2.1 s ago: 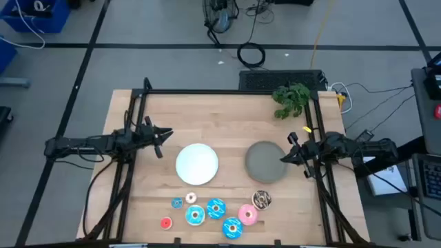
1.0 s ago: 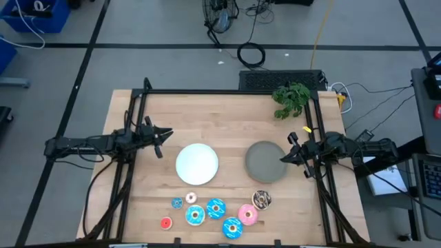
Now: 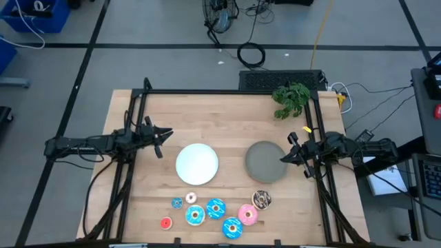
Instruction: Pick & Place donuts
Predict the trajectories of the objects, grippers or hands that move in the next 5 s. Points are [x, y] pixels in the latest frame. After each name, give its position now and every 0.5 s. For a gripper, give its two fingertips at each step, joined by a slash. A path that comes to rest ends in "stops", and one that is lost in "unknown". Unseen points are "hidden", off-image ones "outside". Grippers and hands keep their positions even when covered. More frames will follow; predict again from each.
robot's right gripper: [279, 162]/[279, 162] [279, 162]/[279, 162] [279, 162]/[279, 162] [279, 162]/[279, 162] [279, 152]/[279, 152] [279, 171]/[279, 170] [278, 192]/[279, 188] [270, 201]/[273, 192] [268, 203]/[273, 195] [264, 200]/[269, 193] [264, 202]/[269, 194]

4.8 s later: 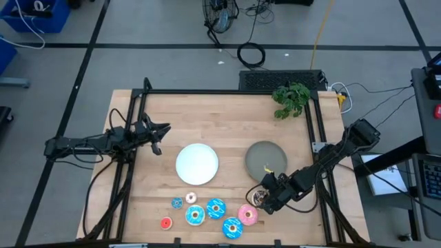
chocolate donut with white drizzle: [261, 200] [261, 199] [261, 197] [263, 190] [264, 167] [265, 149] stops
robot's right gripper: [263, 201]/[268, 193] [263, 201]/[268, 194] [264, 196]/[265, 195] [264, 195]/[264, 195] [268, 163]/[269, 162] [268, 147]/[268, 146] [266, 149]/[266, 149] [266, 153]/[266, 152] [265, 152]/[266, 150] [264, 152]/[266, 147] [266, 148]/[268, 142]

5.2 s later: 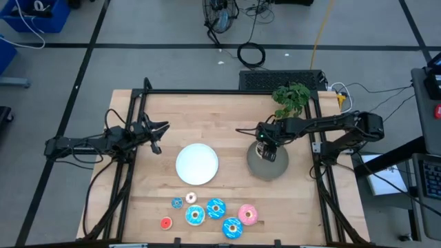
robot's right gripper: [266, 147]/[268, 141] [262, 149]/[265, 140] [255, 175]/[255, 165] [257, 186]/[256, 176] [269, 180]/[269, 170] [260, 185]/[258, 178] [247, 194]/[247, 185] [242, 206]/[242, 197] [248, 210]/[247, 201] [248, 213]/[246, 205] [248, 215]/[246, 203]

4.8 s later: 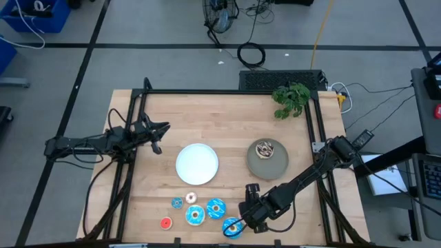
pink donut: hidden [248, 214] [248, 215] [252, 209] [264, 189] [266, 176] [268, 162] [272, 160] [275, 161] stops
robot's right gripper: [248, 215]/[246, 205] [248, 216]/[246, 205] [249, 213]/[247, 205] [248, 209]/[248, 209] [266, 181]/[266, 180] [267, 177]/[267, 176] [272, 161]/[272, 160] [279, 154]/[279, 153] [281, 159]/[281, 158] [278, 160]/[278, 159] [277, 160]/[277, 159]

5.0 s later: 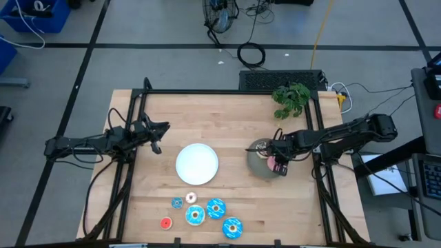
robot's right gripper: [277, 160]/[277, 159] [278, 162]/[278, 161] [277, 164]/[279, 159] [275, 163]/[277, 157] [281, 165]/[283, 155] [276, 161]/[279, 150] [271, 152]/[272, 146] [273, 154]/[273, 154] [275, 155]/[275, 155] [274, 158]/[274, 158] [275, 159]/[275, 159]

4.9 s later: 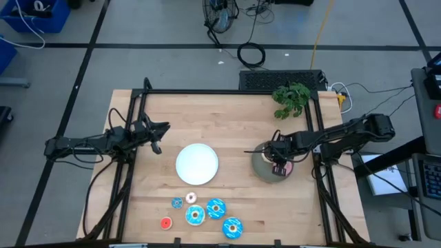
robot's left gripper: [170, 122]/[171, 125] [170, 122]/[171, 125] [170, 122]/[171, 125] [170, 123]/[171, 125] [171, 124]/[172, 127] [171, 124]/[172, 127] [173, 126]/[174, 129] [192, 137]/[192, 141] [217, 149]/[217, 153] [224, 170]/[224, 181] [221, 194]/[219, 208]
robot's right gripper: [275, 159]/[275, 159] [270, 157]/[270, 157] [260, 153]/[260, 153] [253, 182]/[253, 182] [255, 192]/[255, 192] [273, 168]/[273, 168] [280, 162]/[280, 162] [276, 164]/[276, 164] [283, 162]/[283, 162] stops

